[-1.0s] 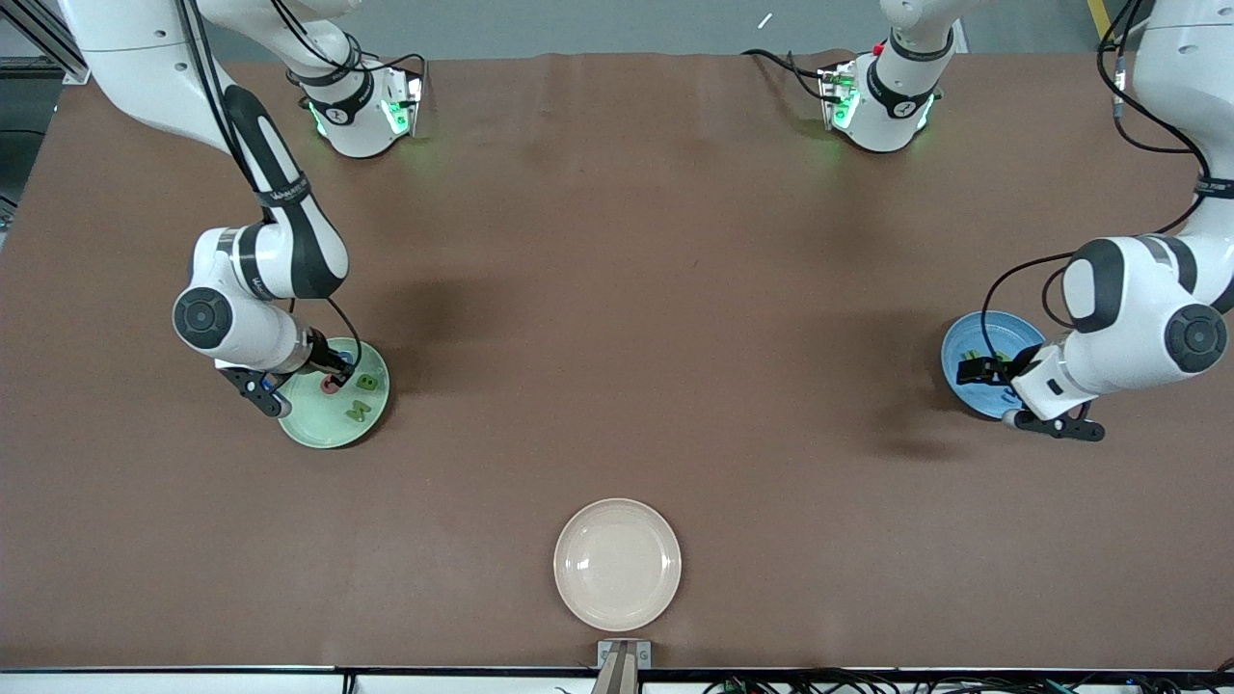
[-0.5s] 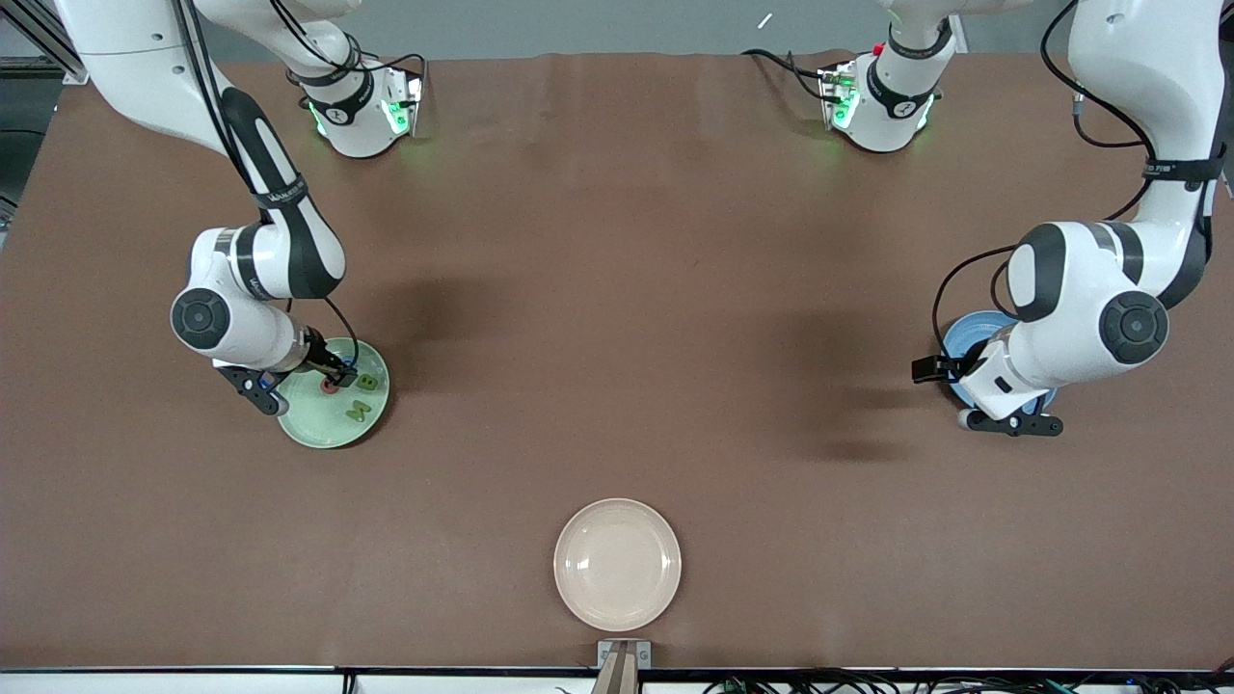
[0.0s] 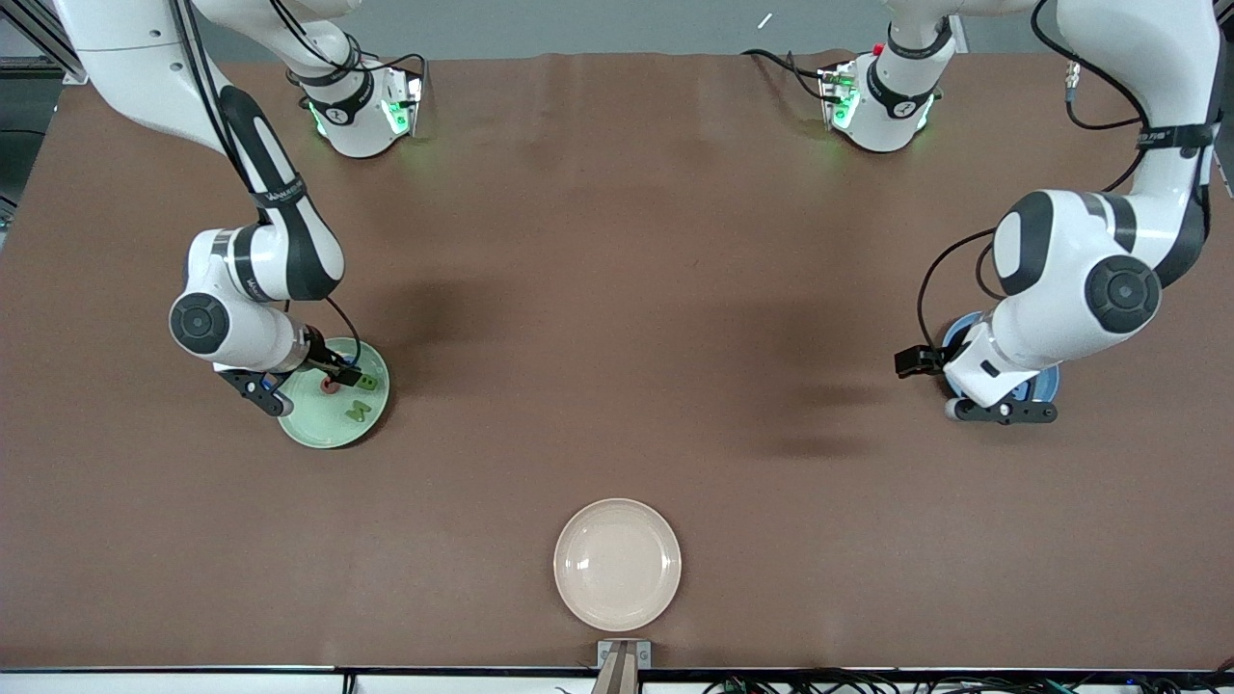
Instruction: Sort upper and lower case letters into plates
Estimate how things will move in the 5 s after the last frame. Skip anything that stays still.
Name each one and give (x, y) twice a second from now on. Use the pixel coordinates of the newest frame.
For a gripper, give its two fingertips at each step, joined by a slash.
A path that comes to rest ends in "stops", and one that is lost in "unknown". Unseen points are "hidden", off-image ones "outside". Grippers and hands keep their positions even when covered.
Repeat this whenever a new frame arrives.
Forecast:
robot's left gripper: (903, 373)/(960, 375) (970, 335)/(1036, 335) (1050, 269)/(1125, 268) (1090, 245)/(1172, 245) (1092, 251)/(1175, 251) stops
robot's right gripper: (315, 342)/(354, 370) (254, 325)/(309, 344) (155, 315)/(222, 324) (88, 319)/(163, 323) (53, 319)/(130, 324) (69, 321)/(137, 325) (85, 315)/(160, 315) (65, 279)/(143, 276) (52, 255)/(132, 250) (45, 217)/(126, 212) (49, 220)/(129, 218)

